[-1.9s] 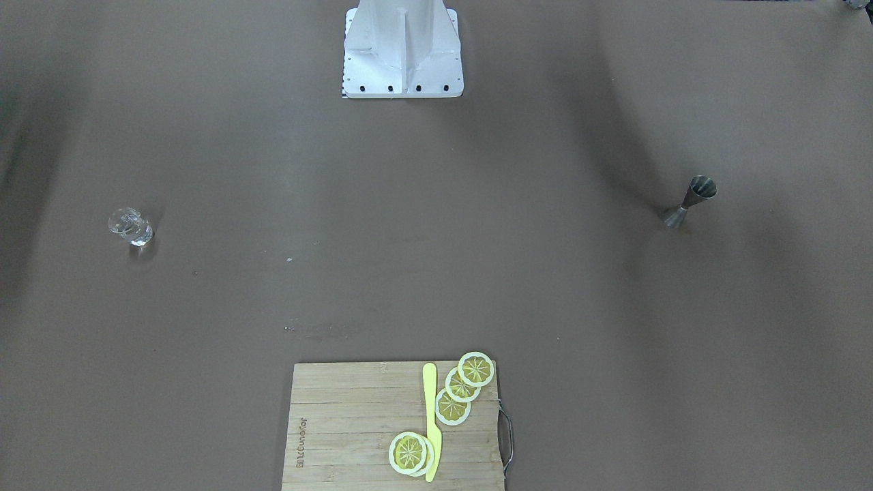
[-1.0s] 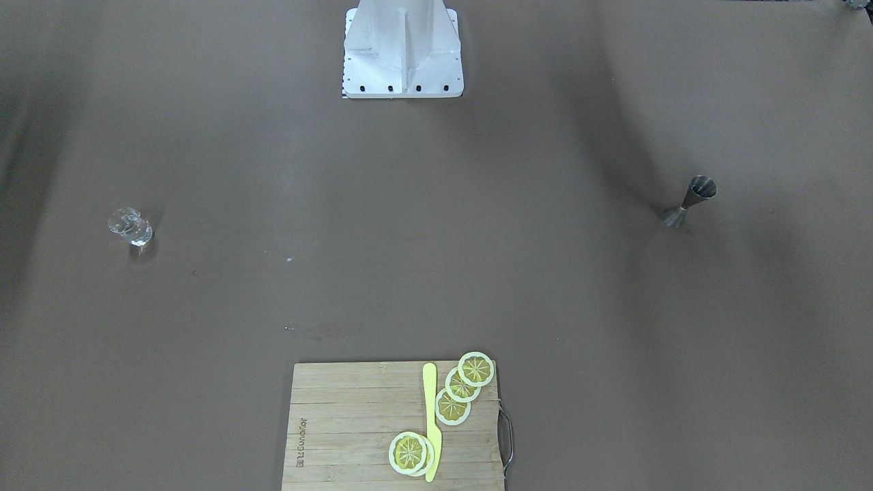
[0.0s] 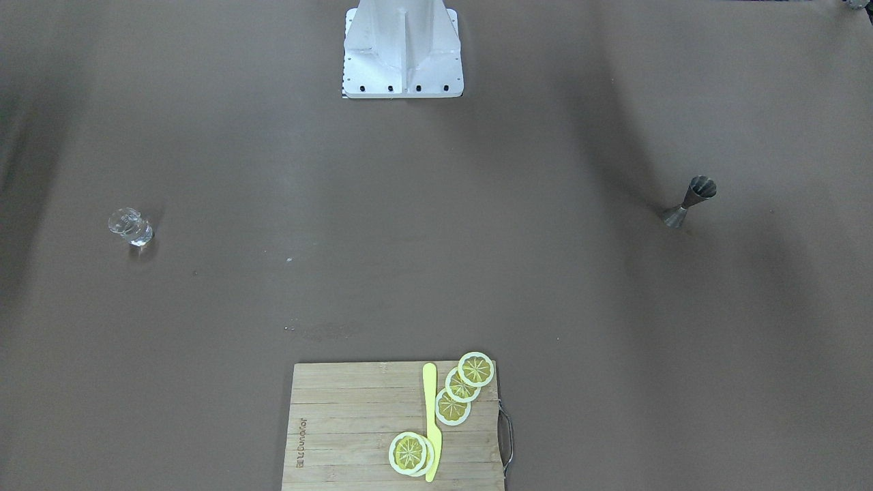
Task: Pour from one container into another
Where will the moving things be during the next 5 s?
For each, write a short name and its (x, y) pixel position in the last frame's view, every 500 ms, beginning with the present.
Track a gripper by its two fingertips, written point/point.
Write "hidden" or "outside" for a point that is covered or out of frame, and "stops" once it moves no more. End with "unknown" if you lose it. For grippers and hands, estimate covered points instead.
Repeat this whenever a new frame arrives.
robot's right gripper: outside outside outside outside outside outside outside outside outside (19, 167)/outside (47, 163)/(11, 208)

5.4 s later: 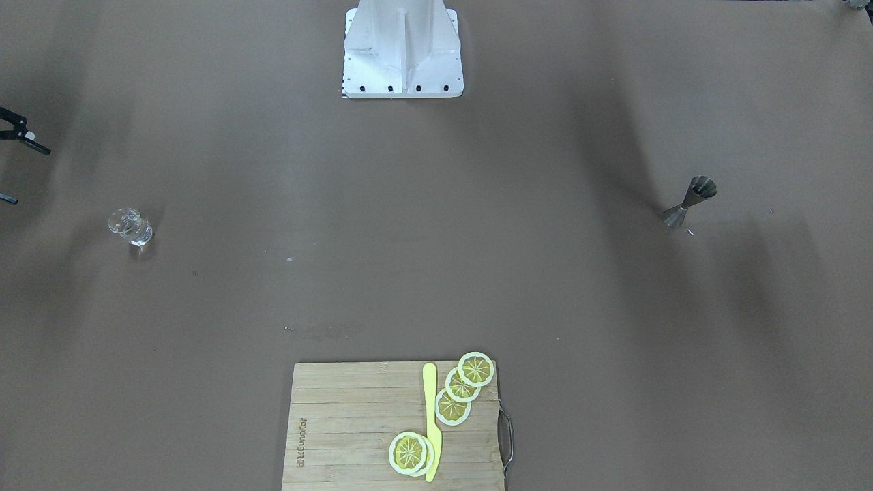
robot's left gripper: outside outside outside outside outside/(840, 135) (792, 158)/(747, 137) (759, 146)/(715, 124) (757, 131)/(716, 106) (735, 143)/(694, 121) (705, 149)/(664, 132) (697, 140)/(653, 127)
robot's right gripper: (58, 155)/(29, 200) (78, 160)/(52, 203) (92, 170)/(65, 211) (96, 173)/(73, 213) (106, 189)/(85, 229) (124, 197)/(107, 237) (133, 201)/(118, 241) (140, 213)/(125, 254) (144, 212)/(132, 250) (148, 210)/(136, 249) (150, 212)/(139, 249)

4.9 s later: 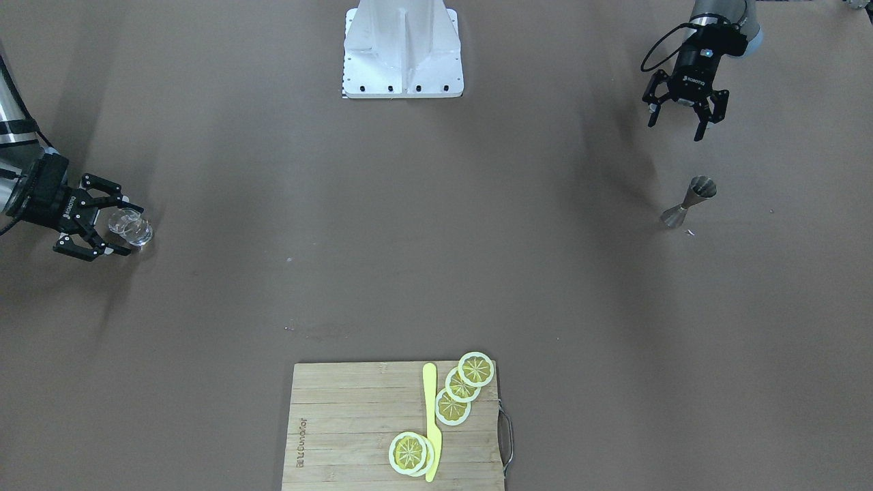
small clear glass cup: (131, 226) (131, 226) (131, 227) (129, 229) (120, 234) (109, 241) (98, 249) (99, 252) (106, 255) (114, 251) (122, 246)
robot's left gripper: (695, 141)/(652, 127) (706, 137)/(660, 129) (707, 151)/(663, 147) (703, 158)/(662, 153) (716, 173)/(674, 173) (720, 179)/(679, 180) (706, 186)/(671, 187) (714, 190)/(673, 195) (720, 196)/(677, 203) (716, 201)/(677, 210) (704, 209)/(679, 215)
robot's right gripper: (150, 212)/(139, 249) (152, 215)/(142, 248) (153, 217)/(144, 246) (153, 220)/(146, 242) (139, 225)/(130, 247) (125, 230)/(115, 253) (124, 242)/(113, 266) (130, 246)/(119, 273) (137, 248)/(126, 276) (146, 245)/(135, 274) (154, 242)/(144, 271)

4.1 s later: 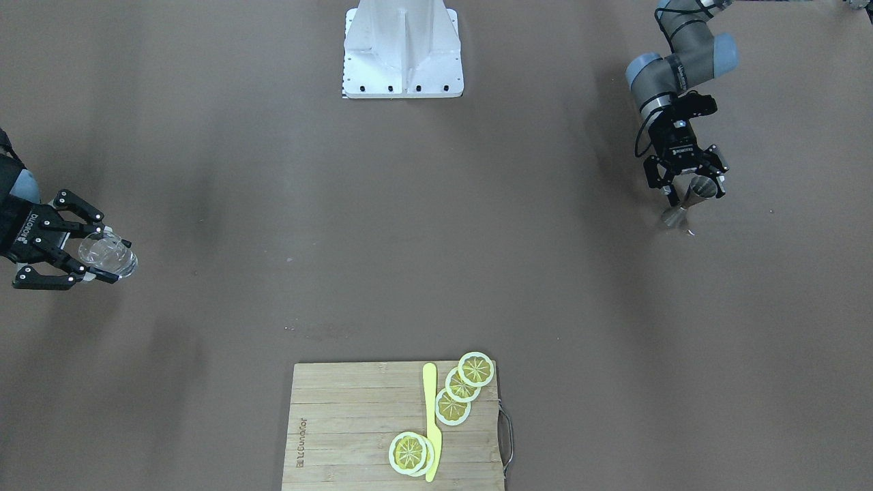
small clear glass cup: (108, 255) (116, 250) (124, 245) (132, 240) (142, 228) (152, 216) (164, 192) (178, 171) (204, 165) (211, 168) (219, 172)
steel double-cone jigger: (689, 200) (690, 200) (691, 200) (692, 200) (657, 191) (620, 181) (557, 172) (491, 165) (411, 172) (394, 182) (377, 191)
robot's left gripper: (720, 197)/(678, 205) (715, 203)/(677, 211) (703, 210)/(679, 215) (697, 213)/(687, 215) (684, 204)/(674, 206) (627, 198)/(615, 199) (556, 185)/(543, 185) (496, 185)/(483, 184) (420, 193)/(408, 191) (391, 216)/(378, 213) (383, 219)/(370, 217)
robot's right gripper: (139, 249)/(128, 277) (148, 245)/(137, 274) (157, 240)/(147, 270) (163, 235)/(153, 264) (171, 226)/(161, 256) (182, 212)/(173, 243) (191, 193)/(182, 223) (207, 167)/(200, 198) (230, 166)/(221, 197) (227, 163)/(221, 191) (238, 176)/(233, 205)

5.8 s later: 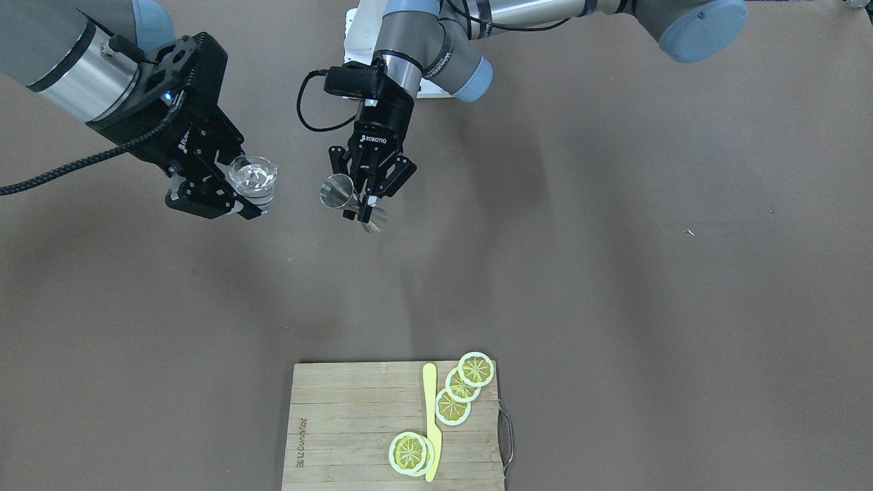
small clear glass cup: (252, 181) (267, 186) (283, 196) (298, 198) (312, 190) (308, 186) (302, 182) (300, 184) (302, 193) (306, 201) (312, 204)
robot's right gripper: (269, 187)/(264, 217) (286, 193)/(283, 222) (295, 204)/(291, 234) (302, 206)/(300, 236) (316, 198)/(315, 227) (320, 183)/(321, 210) (305, 184)/(307, 212) (298, 188)/(299, 217) (305, 197)/(306, 227) (302, 199)/(303, 230) (308, 205)/(309, 236)

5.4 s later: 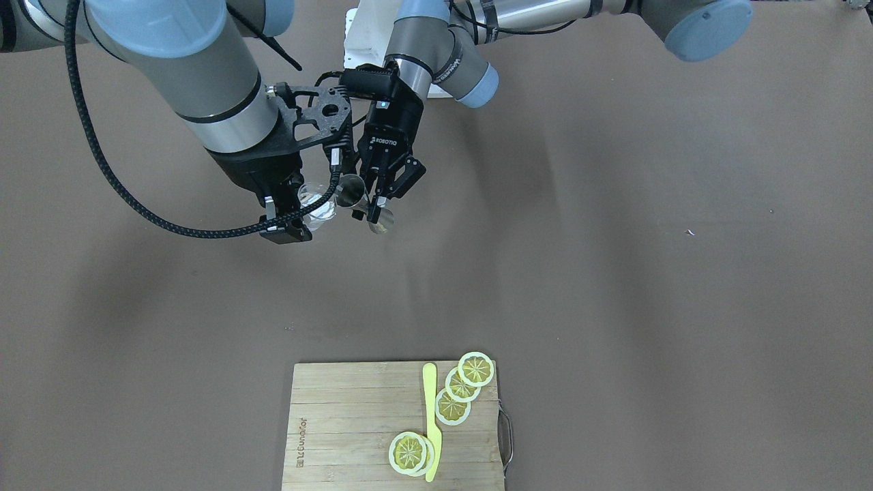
small clear glass cup: (316, 206) (316, 201) (315, 196) (316, 192) (316, 189) (314, 188) (314, 187) (314, 186) (276, 184) (233, 181) (190, 179)
steel double-cone jigger: (362, 202) (362, 202) (362, 202) (362, 202) (362, 202) (362, 202) (362, 202) (362, 202) (423, 191) (495, 178) (567, 166)
robot's left gripper: (370, 224)/(358, 221) (371, 224)/(359, 221) (370, 224)/(359, 221) (371, 224)/(359, 222) (371, 224)/(359, 222) (370, 224)/(359, 221) (371, 224)/(359, 222) (373, 223)/(361, 221) (396, 223)/(384, 220) (456, 208)/(443, 206) (561, 190)/(548, 187)
robot's right gripper: (311, 208)/(311, 239) (312, 204)/(314, 234) (307, 199)/(309, 230) (310, 193)/(313, 223) (309, 191)/(314, 221) (306, 192)/(312, 222) (307, 191)/(313, 220) (298, 185)/(303, 214) (265, 178)/(267, 207) (229, 174)/(229, 202) (203, 182)/(202, 208)

